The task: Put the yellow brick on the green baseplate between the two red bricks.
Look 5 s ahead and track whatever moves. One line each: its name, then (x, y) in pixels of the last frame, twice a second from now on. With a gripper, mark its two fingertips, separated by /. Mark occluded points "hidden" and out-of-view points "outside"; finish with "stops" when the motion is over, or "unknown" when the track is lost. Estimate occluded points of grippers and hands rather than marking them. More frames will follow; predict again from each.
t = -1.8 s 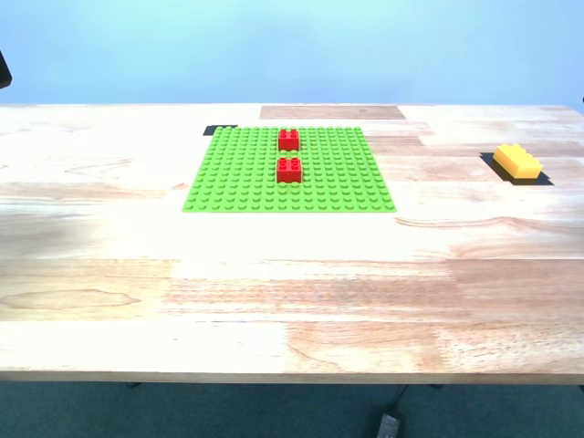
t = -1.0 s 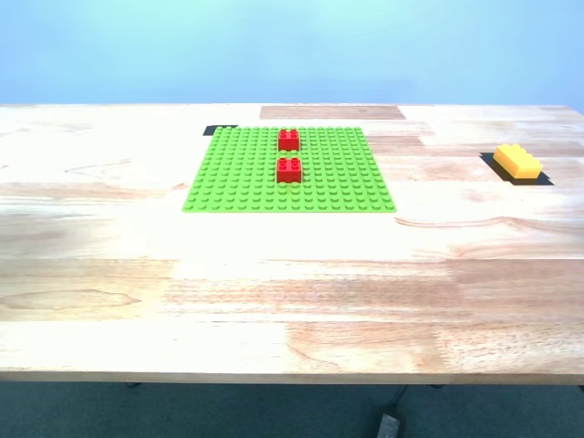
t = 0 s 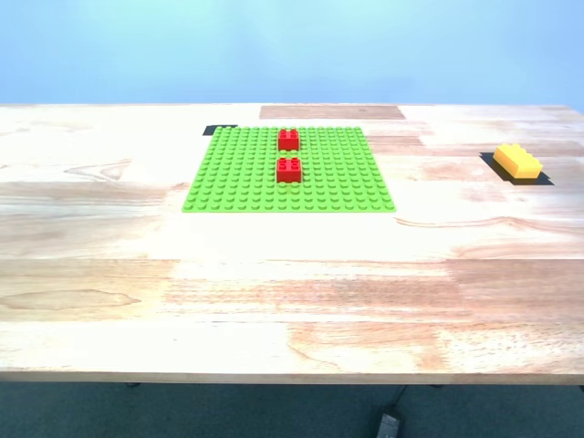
yellow brick: (517, 162) (517, 162) (517, 162) (516, 162) (515, 162) (506, 100) (414, 33) (323, 66) (295, 120) (290, 144) (291, 151)
right gripper: outside (527, 103)/(582, 98) (521, 117)/(571, 111) (511, 141)/(551, 132) (501, 165)/(531, 154) (490, 108)/(517, 97) (404, 46)/(423, 34) (320, 82)/(327, 69) (294, 136)/(297, 122) (290, 160)/(292, 146) (291, 166)/(293, 152)

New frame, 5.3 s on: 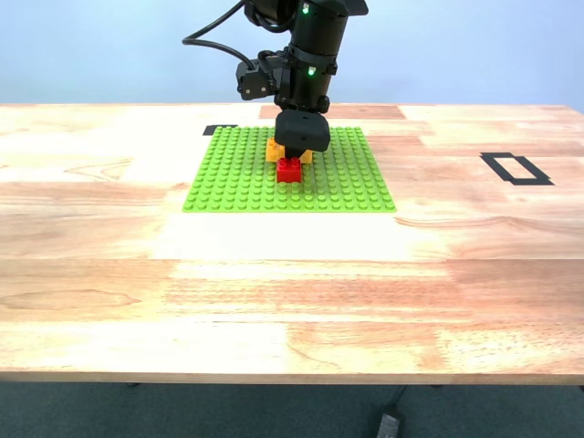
right gripper: (290, 167)/(292, 152) (286, 155)/(289, 141) (284, 142)/(287, 133) (284, 130)/(286, 128) (287, 150)/(289, 147) (287, 150)/(289, 147) outside outside outside outside outside

